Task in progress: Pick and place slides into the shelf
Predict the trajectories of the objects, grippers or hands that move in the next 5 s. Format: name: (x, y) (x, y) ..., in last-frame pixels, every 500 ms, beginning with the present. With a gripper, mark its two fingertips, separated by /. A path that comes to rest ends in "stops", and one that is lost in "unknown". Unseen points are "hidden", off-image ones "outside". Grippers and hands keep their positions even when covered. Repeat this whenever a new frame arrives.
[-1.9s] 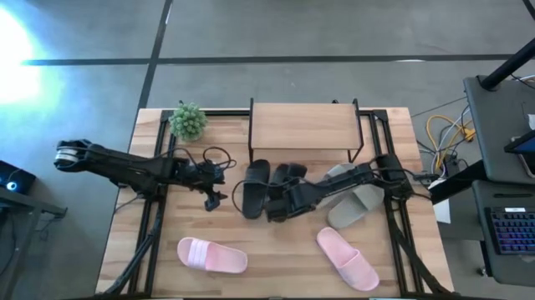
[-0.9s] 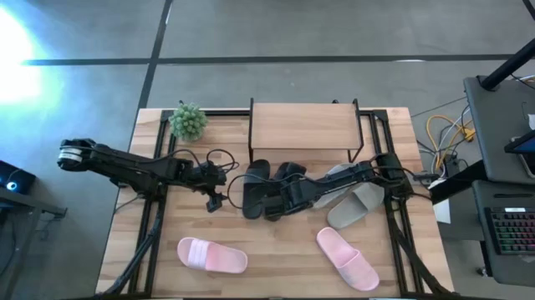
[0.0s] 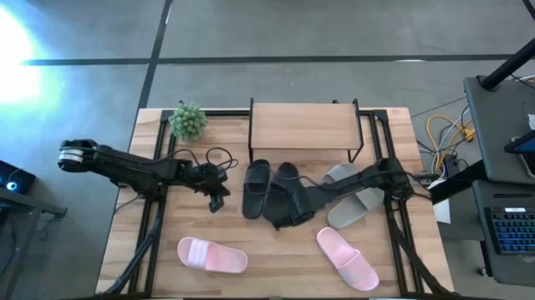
black slide sandal: (281, 192) (283, 191) (288, 191) (288, 191) (288, 191) (288, 190) (288, 188) (289, 184) stops
robot's left gripper: (231, 192)/(231, 192) (243, 193)/(243, 194) (250, 190)/(250, 190) (238, 186)/(238, 187) (231, 187)/(232, 188) (231, 187)/(231, 188) (231, 186)/(231, 187) (232, 186)/(232, 186) (236, 187)/(236, 187) (239, 192)/(240, 192) (244, 188)/(244, 189)
robot's right gripper: (306, 204)/(307, 204) (311, 212)/(311, 212) (313, 214)/(313, 214) (310, 235)/(310, 235) (292, 234)/(293, 234) (287, 225)/(288, 225) (287, 216)/(287, 216) (302, 211)/(303, 211) (309, 197)/(309, 197) (309, 183)/(309, 183) (300, 175)/(300, 175)

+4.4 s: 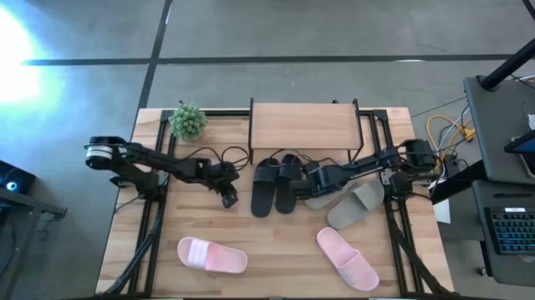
robot's left gripper: (238, 192)/(238, 192) (243, 189)/(243, 190) (246, 187)/(246, 188) (255, 185)/(256, 185) (247, 188)/(248, 189) (264, 197)/(265, 198) (270, 198)/(270, 199) (269, 195)/(270, 196) (269, 195)/(269, 196) (265, 198)/(265, 199) (255, 200)/(256, 201)
robot's right gripper: (309, 184)/(309, 184) (301, 176)/(301, 176) (306, 179)/(306, 179) (306, 186)/(306, 186) (300, 205)/(301, 205) (288, 210)/(289, 210) (288, 203)/(288, 203) (289, 213)/(290, 213) (287, 213)/(287, 213) (297, 201)/(297, 201) (309, 189)/(309, 189)

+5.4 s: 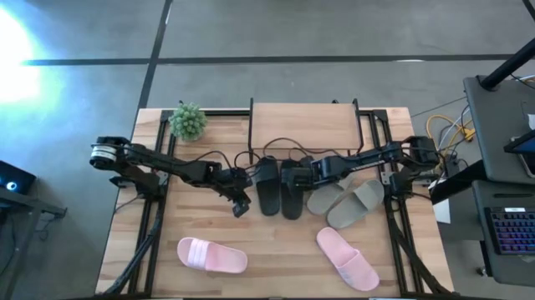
gray slide sandal: (331, 188) (331, 188) (331, 188) (331, 188) (331, 188) (328, 190) (321, 193) stops
robot's right gripper: (305, 183)/(305, 183) (303, 186)/(304, 186) (303, 187)/(304, 187) (329, 184)/(329, 184) (351, 180)/(352, 180) (339, 177)/(340, 177) (326, 173)/(326, 173) (350, 182)/(350, 182) (359, 196)/(359, 196) (326, 188)/(328, 187) (319, 203)/(323, 192)

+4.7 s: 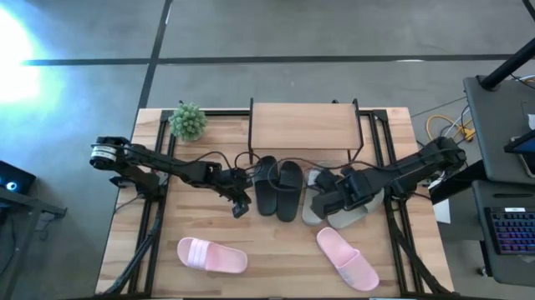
gray slide sandal: (318, 193) (318, 193) (319, 193) (319, 193) (313, 182) (311, 137) (298, 125) (296, 120) stops
robot's right gripper: (321, 195)/(327, 188) (318, 204)/(322, 194) (321, 192)/(327, 182) (324, 184)/(326, 181) (321, 182)/(321, 182) (320, 125)/(320, 124) (305, 105)/(305, 104) (302, 108)/(302, 108) (303, 111)/(305, 107) (304, 117)/(309, 109) (324, 148)/(330, 141)

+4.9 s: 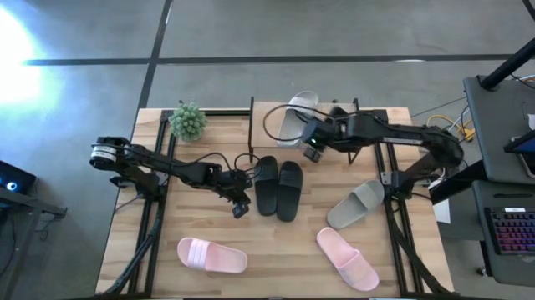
gray slide sandal: (298, 119) (298, 119) (298, 119) (298, 119) (298, 119) (298, 119) (298, 119) (298, 119) (292, 121) (284, 125) (285, 125)
gray slide sandal: (357, 204) (357, 204) (357, 204) (355, 205) (348, 205) (335, 175) (325, 132) (330, 123) (317, 118) (313, 124) (312, 122)
robot's right gripper: (313, 135)/(318, 127) (346, 185)/(353, 179) (354, 208)/(362, 203) (367, 204)/(374, 199) (368, 202)/(369, 200) (329, 180)/(329, 180) (344, 112)/(345, 112) (340, 111)/(340, 110) (324, 105)/(324, 105) (321, 112)/(321, 112) (324, 115)/(324, 115)

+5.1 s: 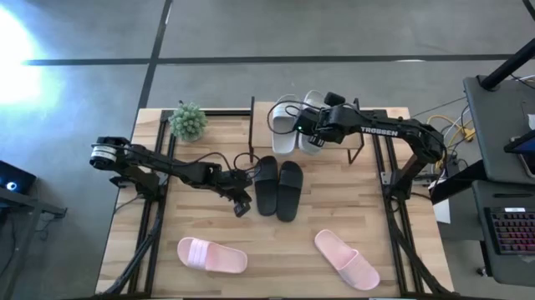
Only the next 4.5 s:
robot's left gripper: (252, 199)/(252, 200) (262, 173)/(262, 174) (275, 160)/(275, 161) (276, 156)/(276, 157) (276, 156)/(276, 157) (276, 157)/(276, 158) (271, 158)/(271, 158) (270, 159)/(270, 160) (270, 158)/(270, 159) (272, 151)/(272, 151)
robot's right gripper: (324, 116)/(324, 115) (323, 116)/(323, 115) (323, 115)/(323, 115) (321, 120)/(322, 117) (320, 127)/(323, 119) (353, 127)/(354, 127) (341, 129)/(341, 128) (331, 120)/(331, 120) (329, 116)/(329, 116) (336, 117)/(336, 117)

